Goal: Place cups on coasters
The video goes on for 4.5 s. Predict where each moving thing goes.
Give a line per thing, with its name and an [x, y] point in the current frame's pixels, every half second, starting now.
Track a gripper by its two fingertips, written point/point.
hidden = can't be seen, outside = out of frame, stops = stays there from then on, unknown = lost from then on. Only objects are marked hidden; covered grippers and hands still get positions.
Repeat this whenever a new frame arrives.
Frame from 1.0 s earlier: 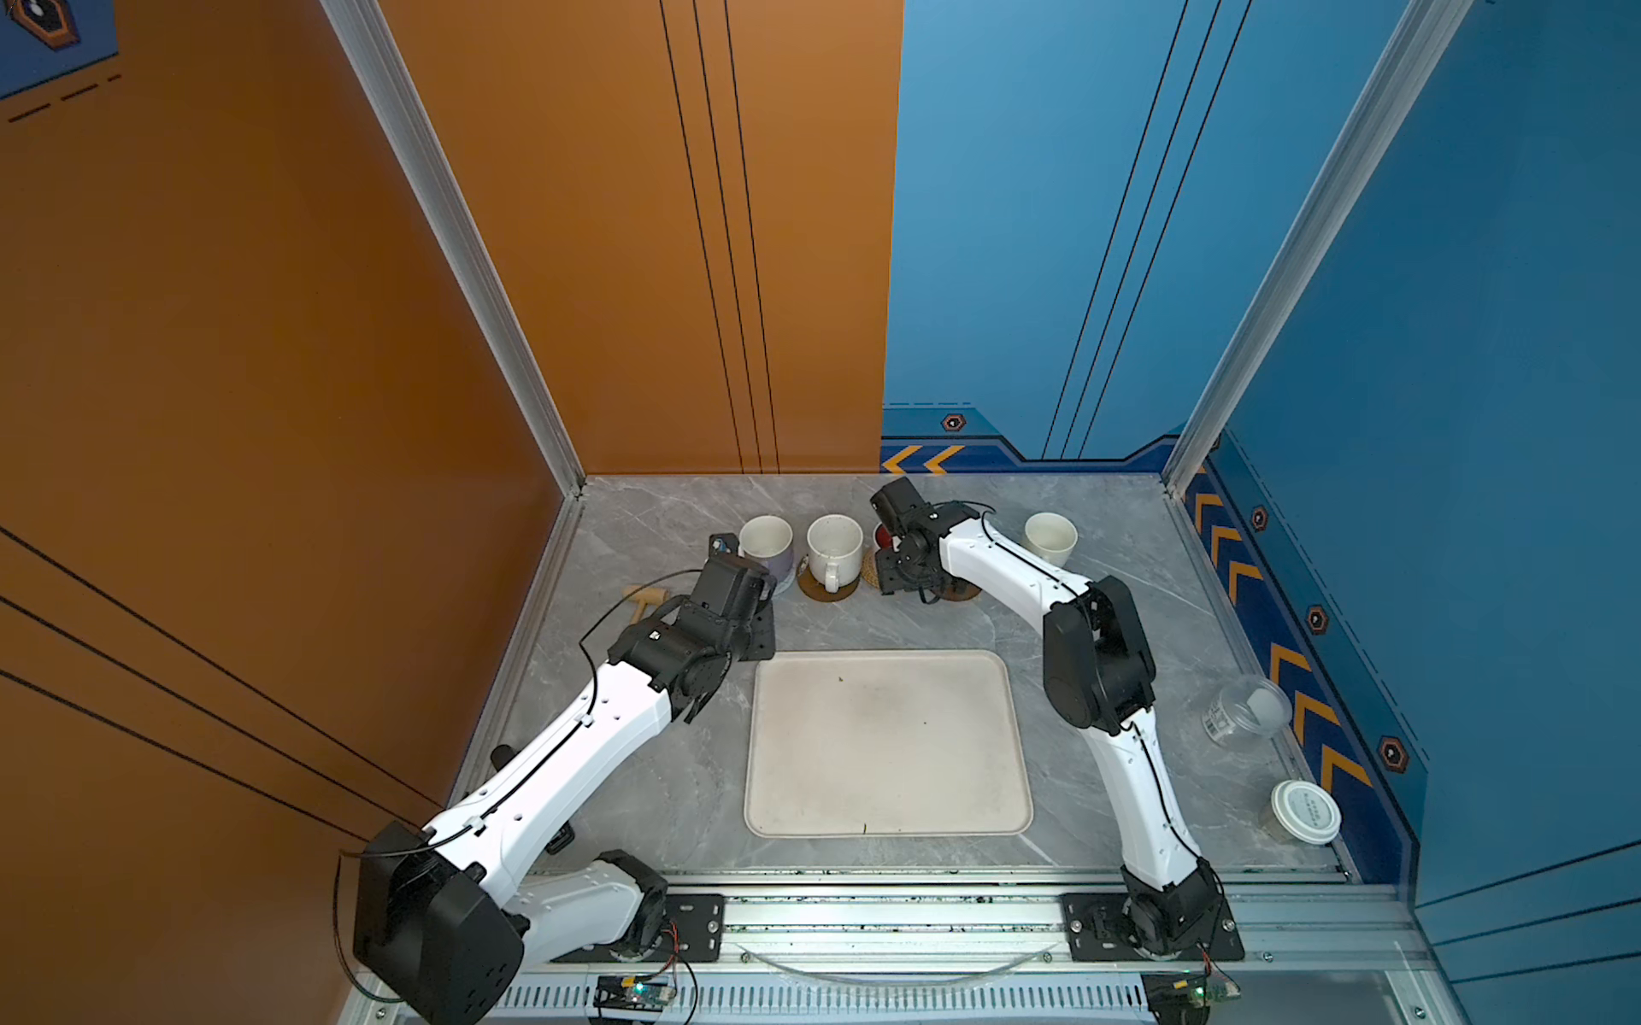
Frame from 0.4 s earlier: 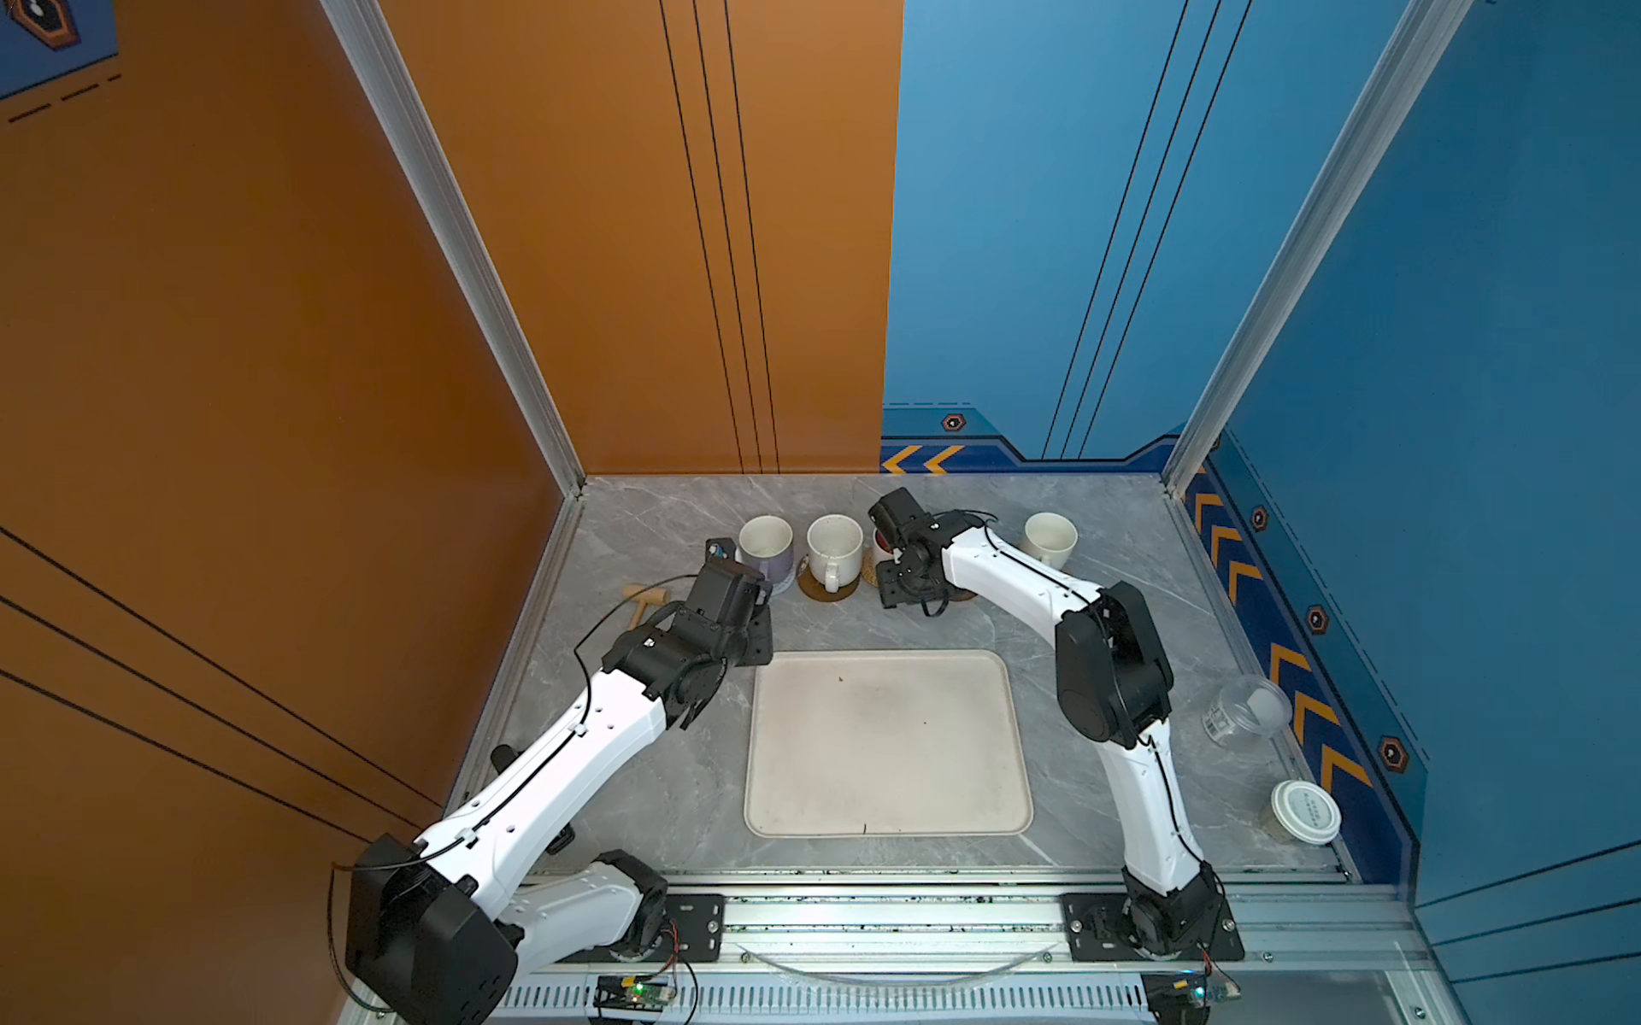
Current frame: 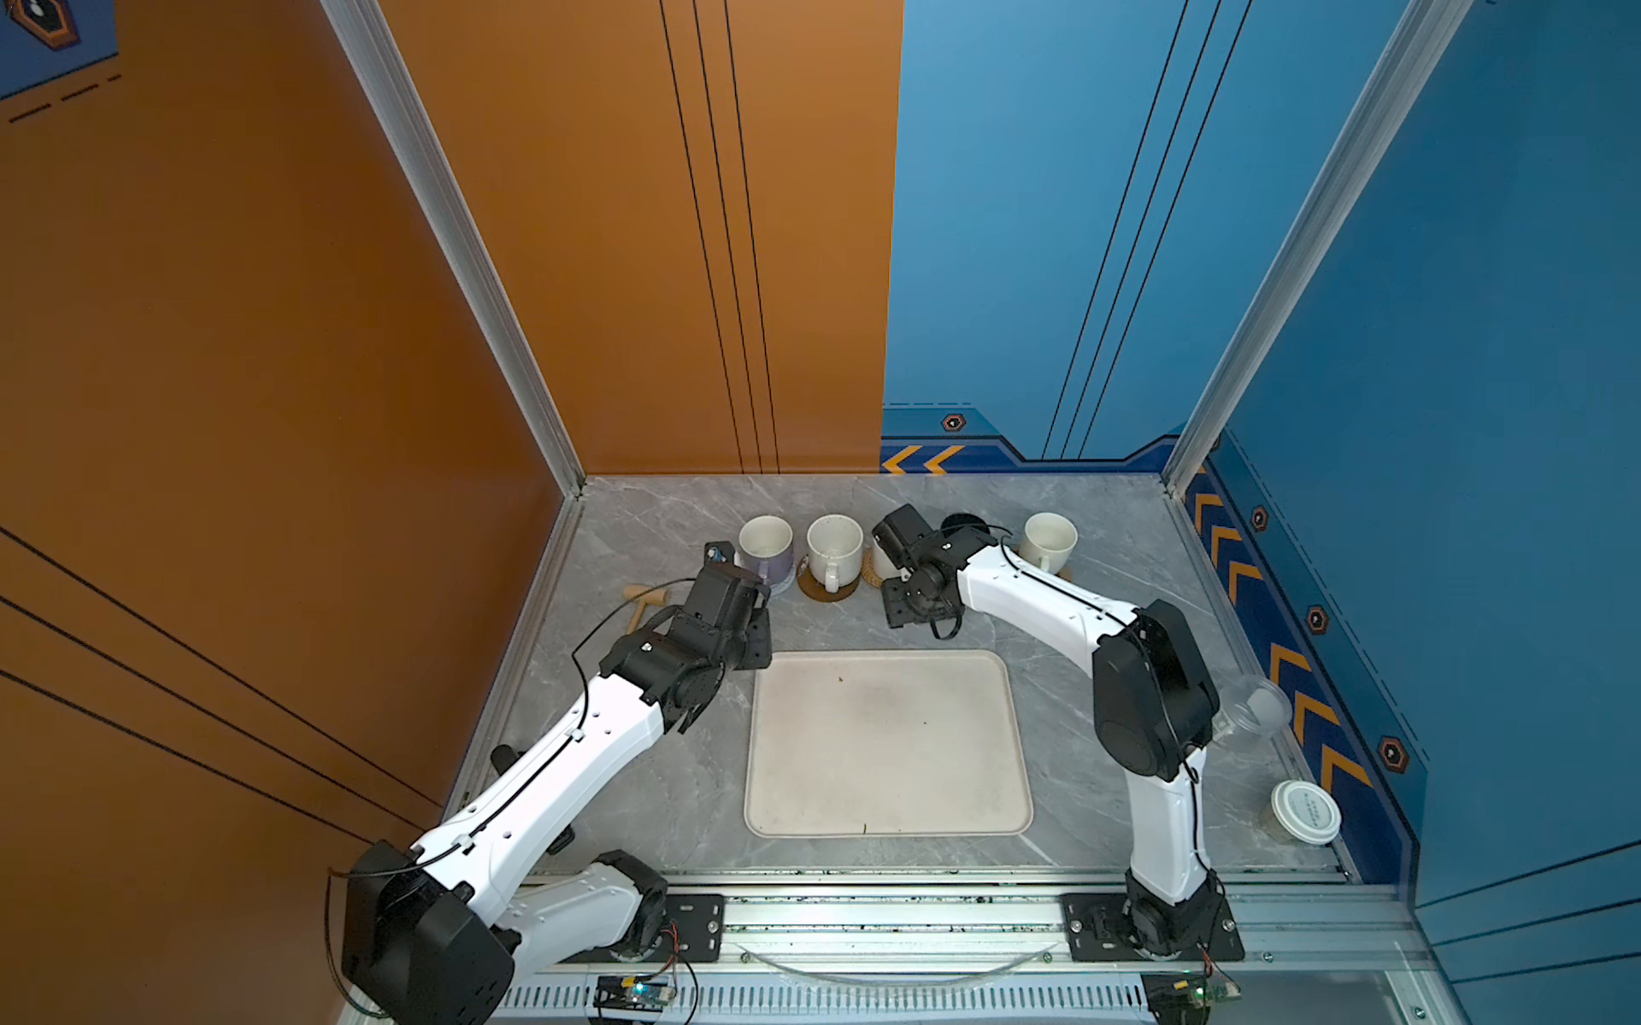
robot's left gripper: [725, 628]/[762, 626] [715, 640]/[752, 638] [659, 657]/[715, 649] [598, 670]/[667, 644] [570, 667]/[635, 637] [603, 644]/[667, 628] [634, 632]/[696, 625] stops
robot's right gripper: [894, 612]/[932, 606] [912, 649]/[954, 641] [1018, 658]/[1084, 669] [1082, 648]/[1147, 674] [1083, 638]/[1148, 655] [1076, 613]/[1139, 626] stops

